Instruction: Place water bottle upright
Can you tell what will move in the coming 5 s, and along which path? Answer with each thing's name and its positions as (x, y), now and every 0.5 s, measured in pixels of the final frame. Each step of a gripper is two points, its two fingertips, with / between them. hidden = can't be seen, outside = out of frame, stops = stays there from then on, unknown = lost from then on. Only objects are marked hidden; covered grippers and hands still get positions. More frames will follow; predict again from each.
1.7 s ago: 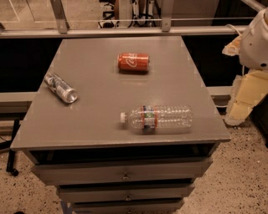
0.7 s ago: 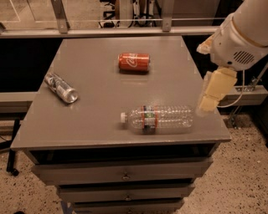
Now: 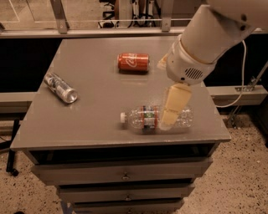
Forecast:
clear plastic water bottle: (158, 117) (158, 117) (158, 117) (159, 116) (160, 115) (163, 97) (163, 76) (165, 62) (170, 60) (174, 60) (174, 64)
robot gripper with yellow fingers: (165, 127)/(159, 66) (152, 140)/(147, 80) (145, 143)/(142, 92) (142, 139)/(141, 101) (142, 129)/(141, 104) (144, 108)/(145, 85) (143, 82)/(149, 60) (145, 62)/(156, 42) (155, 57)/(166, 41) (162, 53)/(175, 41) (162, 57)/(176, 44)

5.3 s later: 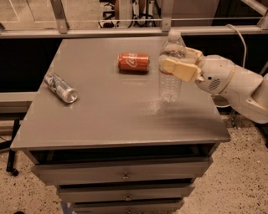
clear plastic water bottle: (172, 67) (170, 71) (167, 76) (165, 78) (160, 81) (132, 109) (121, 107) (108, 101) (104, 99) (108, 100) (121, 106)
robot gripper with yellow fingers: (161, 61)/(175, 48) (159, 67)/(173, 53) (157, 71)/(171, 57) (156, 77)/(172, 57) (155, 90)/(177, 53) (158, 94)/(180, 55) (161, 96)/(183, 57) (164, 99)/(185, 59) (164, 101)/(181, 56) (159, 102)/(171, 52) (152, 104)/(157, 48)

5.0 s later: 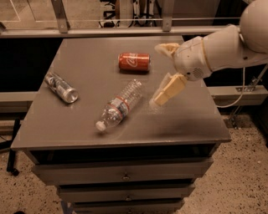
clear plastic water bottle: (121, 106) (126, 109) (132, 112) (137, 115) (140, 116) (142, 114) (140, 112) (134, 108) (133, 106) (140, 97) (149, 84)
robot gripper with yellow fingers: (152, 104)/(157, 48) (143, 108)/(134, 47) (138, 117)/(114, 56) (137, 127)/(101, 69) (140, 134)/(98, 80) (145, 135)/(101, 86) (152, 135)/(105, 90) (150, 128)/(113, 94) (142, 117)/(123, 98) (147, 107)/(131, 88) (153, 94)/(144, 74)

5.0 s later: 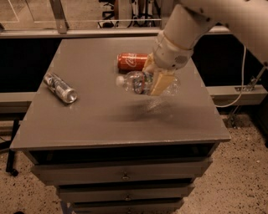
clear plastic water bottle: (149, 84) (153, 70) (157, 56) (161, 50) (163, 50) (162, 55) (160, 60) (159, 68) (158, 71) (157, 72) (157, 73)
robot gripper with yellow fingers: (153, 94)/(144, 74) (153, 81)/(151, 59) (155, 69)/(160, 46) (156, 63)/(166, 43) (157, 63)/(168, 45) (154, 67)/(166, 51) (152, 71)/(165, 57) (150, 78)/(163, 63) (149, 81)/(162, 66) (148, 82)/(161, 66) (147, 83)/(161, 66)

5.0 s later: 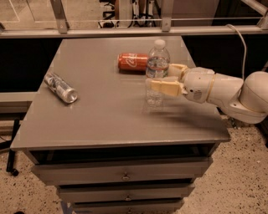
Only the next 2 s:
robot gripper with yellow fingers: (147, 83)/(161, 66) (147, 94)/(168, 60) (150, 100)/(174, 59) (164, 104)/(184, 62) (178, 109)/(195, 66)

